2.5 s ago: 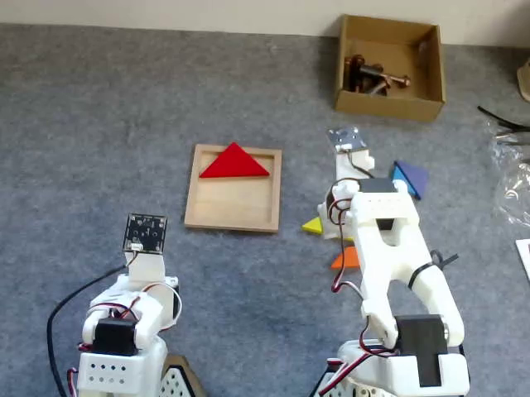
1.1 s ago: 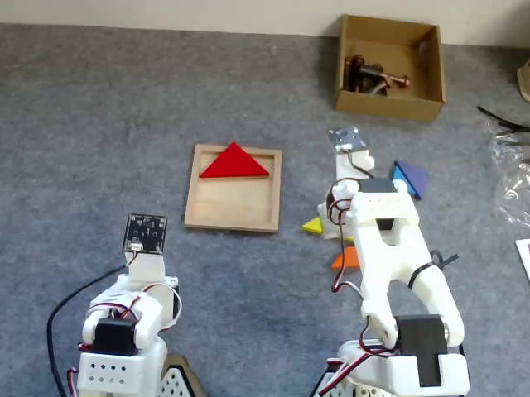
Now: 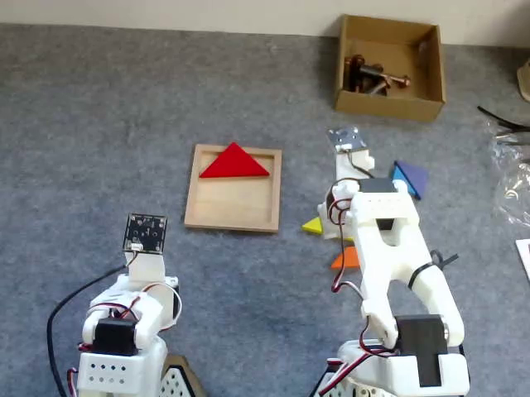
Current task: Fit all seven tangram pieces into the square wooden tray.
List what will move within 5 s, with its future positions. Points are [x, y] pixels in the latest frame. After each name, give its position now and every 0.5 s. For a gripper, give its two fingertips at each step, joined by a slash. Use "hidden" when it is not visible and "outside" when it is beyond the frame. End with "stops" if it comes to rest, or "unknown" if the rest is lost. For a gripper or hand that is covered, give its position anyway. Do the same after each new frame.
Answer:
right gripper: [343, 232]/[353, 231] [343, 232]/[353, 231] [343, 232]/[353, 231] [339, 228]/[349, 226] [336, 220]/[346, 218] [342, 197]/[352, 194] [326, 184]/[335, 180] [310, 171]/[319, 165] [289, 172]/[297, 165] [273, 170]/[280, 163] [265, 177]/[272, 170]

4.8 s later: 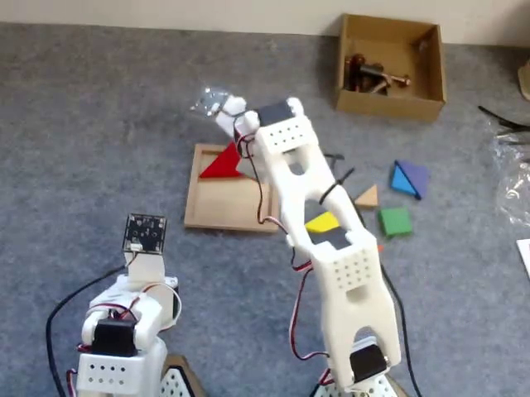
large red triangle: [234, 164] [234, 164] [234, 164] [234, 164] [234, 164] [234, 164] [234, 164] [234, 165] [233, 167] [233, 169] [245, 177]
square wooden tray: [234, 188] [234, 188] [234, 188] [234, 188] [234, 188] [234, 188] [234, 188] [234, 188] [234, 188] [234, 189] [247, 195]
right gripper: [263, 177]/[271, 170] [267, 176]/[274, 169] [277, 168]/[285, 163] [296, 151]/[305, 147] [287, 159]/[295, 154] [277, 167]/[285, 162] [270, 175]/[279, 170] [268, 177]/[277, 172] [260, 191]/[269, 186] [261, 205]/[269, 200] [286, 211]/[294, 207]

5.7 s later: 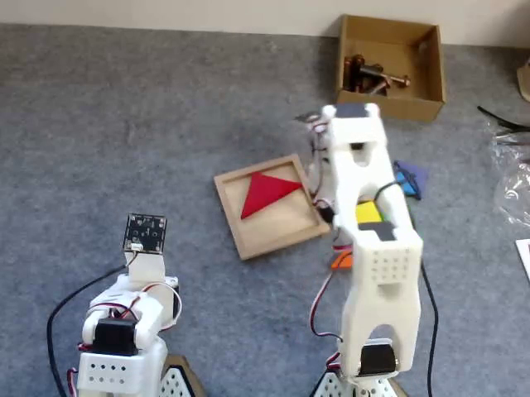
large red triangle: [267, 192] [267, 192] [267, 192] [267, 192] [266, 192] [266, 193] [268, 200] [268, 200] [268, 200] [263, 202] [257, 204]
right gripper: [328, 218]/[336, 213] [316, 204]/[324, 200] [304, 190]/[312, 186] [294, 179]/[302, 175] [294, 184]/[303, 179] [295, 188]/[303, 184] [296, 197]/[304, 193] [289, 197]/[297, 193] [294, 194]/[302, 190] [283, 203]/[292, 198] [273, 211]/[281, 206]

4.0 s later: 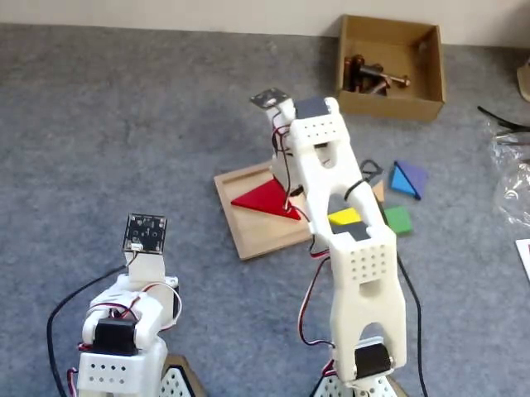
large red triangle: [268, 200] [263, 202] [257, 204] [254, 205] [248, 208] [243, 209] stops
right gripper: [294, 194]/[302, 190] [283, 203]/[292, 198] [273, 211]/[281, 206] [267, 216]/[275, 211] [257, 224]/[266, 219] [260, 213]/[268, 208] [306, 178]/[316, 174] [383, 183]/[392, 180] [413, 210]/[421, 205] [399, 243]/[406, 236] [378, 240]/[384, 232]

